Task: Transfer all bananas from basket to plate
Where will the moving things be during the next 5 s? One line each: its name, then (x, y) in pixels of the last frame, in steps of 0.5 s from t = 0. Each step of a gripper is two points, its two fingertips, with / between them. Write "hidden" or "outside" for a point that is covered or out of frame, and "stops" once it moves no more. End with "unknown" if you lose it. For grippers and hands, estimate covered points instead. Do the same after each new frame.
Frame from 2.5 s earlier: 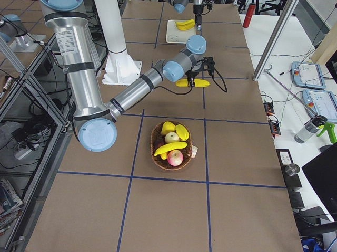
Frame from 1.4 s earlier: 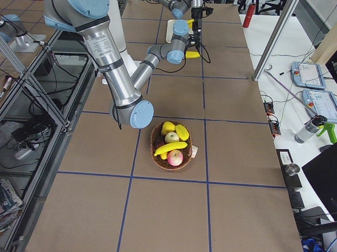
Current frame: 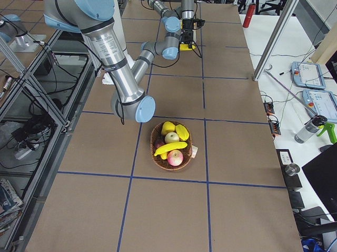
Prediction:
yellow banana: (184, 47) (184, 47) (184, 46) (185, 45) (191, 39) (193, 34) (190, 32) (187, 29) stops
robot's left gripper: (186, 49)/(190, 49) (187, 50)/(188, 50) (187, 49)/(189, 49) (192, 48)/(193, 48) (201, 38)/(204, 39) (198, 31)/(200, 32) (193, 26)/(195, 27) (192, 27)/(194, 29) (192, 19)/(198, 23) (194, 13)/(199, 16) (194, 10)/(197, 14)
robot's right gripper: (178, 44)/(178, 50) (178, 44)/(178, 50) (179, 40)/(180, 52) (184, 45)/(185, 57) (191, 56)/(190, 67) (197, 65)/(197, 76) (199, 68)/(199, 78) (199, 68)/(199, 78) (199, 67)/(199, 78) (199, 75)/(201, 86) (188, 98)/(191, 109)

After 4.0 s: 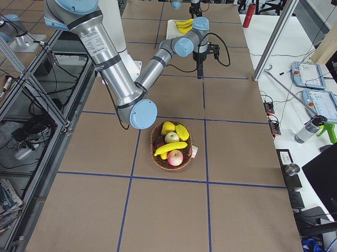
yellow banana: (171, 148) (171, 148) (171, 148) (171, 148) (171, 148) (171, 148) (171, 148) (174, 142) (181, 133) (187, 124) (190, 102)
robot's left gripper: (192, 19)/(198, 22) (194, 13)/(199, 16) (194, 10)/(197, 14) (194, 10)/(197, 13) (194, 10)/(197, 13) (194, 9)/(197, 13) (194, 10)/(197, 13) (194, 10)/(196, 13) (194, 10)/(197, 14) (194, 10)/(197, 14) (195, 13)/(197, 16)
robot's right gripper: (199, 68)/(199, 78) (199, 76)/(201, 87) (186, 99)/(190, 110) (172, 120)/(178, 132) (165, 135)/(171, 148) (165, 139)/(170, 152) (165, 141)/(170, 153) (167, 144)/(169, 149) (168, 138)/(170, 143) (180, 124)/(181, 130) (191, 96)/(192, 102)

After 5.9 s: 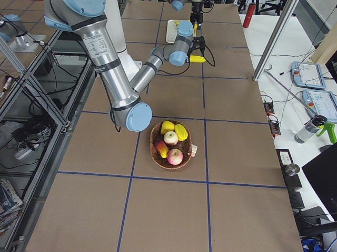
yellow banana: (192, 59) (191, 51) (190, 48) (188, 47) (188, 47) (188, 47) (187, 47) (187, 47) (187, 47) (192, 42) (195, 36)
robot's left gripper: (193, 28)/(198, 29) (190, 39)/(197, 38) (189, 44)/(196, 43) (189, 46)/(197, 45) (188, 49)/(195, 48) (187, 49)/(194, 48) (187, 49)/(194, 48) (189, 50)/(192, 49) (189, 49)/(192, 49) (193, 45)/(197, 45) (198, 37)/(201, 37)
robot's right gripper: (187, 56)/(188, 62) (185, 47)/(185, 52) (184, 45)/(184, 50) (182, 45)/(182, 50) (182, 45)/(182, 50) (182, 45)/(182, 50) (182, 45)/(182, 50) (182, 45)/(182, 50) (182, 41)/(182, 53) (188, 49)/(186, 61) (191, 63)/(189, 73)

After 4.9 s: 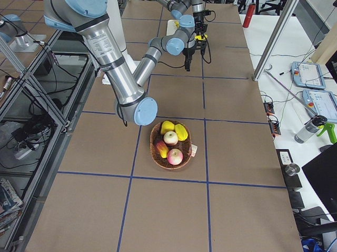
yellow banana: (196, 37) (192, 33) (189, 31) stops
robot's left gripper: (198, 39)/(202, 39) (193, 32)/(196, 33) (189, 27)/(192, 28) (190, 27)/(193, 28) (192, 28)/(194, 30) (190, 23)/(196, 28) (192, 9)/(194, 14) outside/(190, 3) outside stops
robot's right gripper: (190, 60)/(188, 70) (194, 72)/(194, 81) (196, 81)/(198, 91) (196, 82)/(198, 91) (195, 81)/(197, 90) (196, 82)/(198, 92) (198, 91)/(201, 102) (194, 116)/(200, 129) (183, 146)/(188, 163) (176, 153)/(179, 172) (175, 157)/(177, 175)

